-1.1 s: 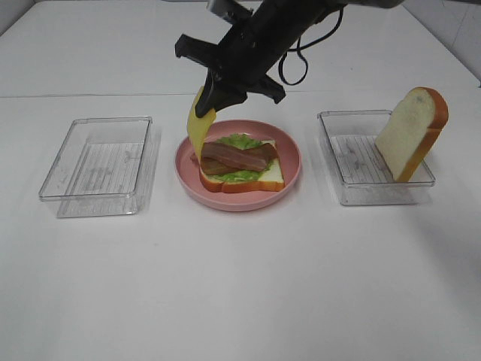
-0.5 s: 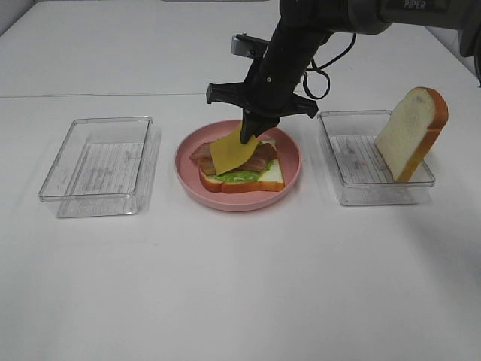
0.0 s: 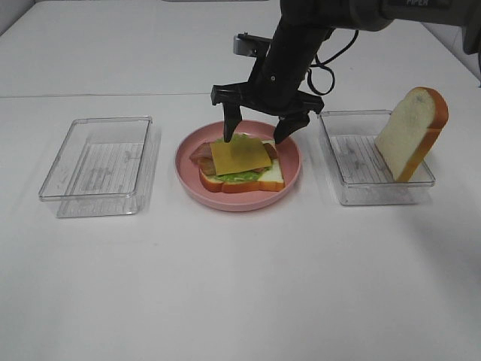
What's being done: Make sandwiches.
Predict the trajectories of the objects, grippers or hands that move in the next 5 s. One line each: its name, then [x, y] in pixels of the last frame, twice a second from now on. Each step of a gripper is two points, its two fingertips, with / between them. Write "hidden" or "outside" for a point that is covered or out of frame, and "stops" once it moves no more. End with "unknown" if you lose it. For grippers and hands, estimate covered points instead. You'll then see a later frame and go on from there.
white bread slice: [412, 134] [412, 134] [412, 134] [412, 134] [411, 134] [403, 120] [353, 91] [274, 96] [223, 135] [230, 145] [237, 153]
black robot gripper: [228, 141]/[277, 143] [291, 109]/[349, 106] [379, 72]/[443, 69] [410, 80]/[469, 82] [411, 109]/[448, 114] [416, 99]/[432, 97] [372, 68]/[388, 70] [294, 78]/[309, 85] [242, 118]/[256, 127] [244, 126]/[267, 142] [263, 129]/[305, 148]

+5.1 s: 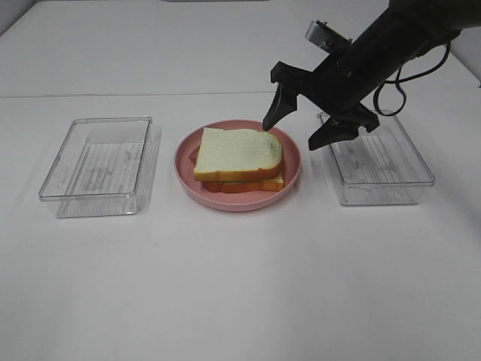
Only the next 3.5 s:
black robot gripper: [265, 129]/[310, 149] [299, 126]/[351, 135] outside outside outside outside outside outside

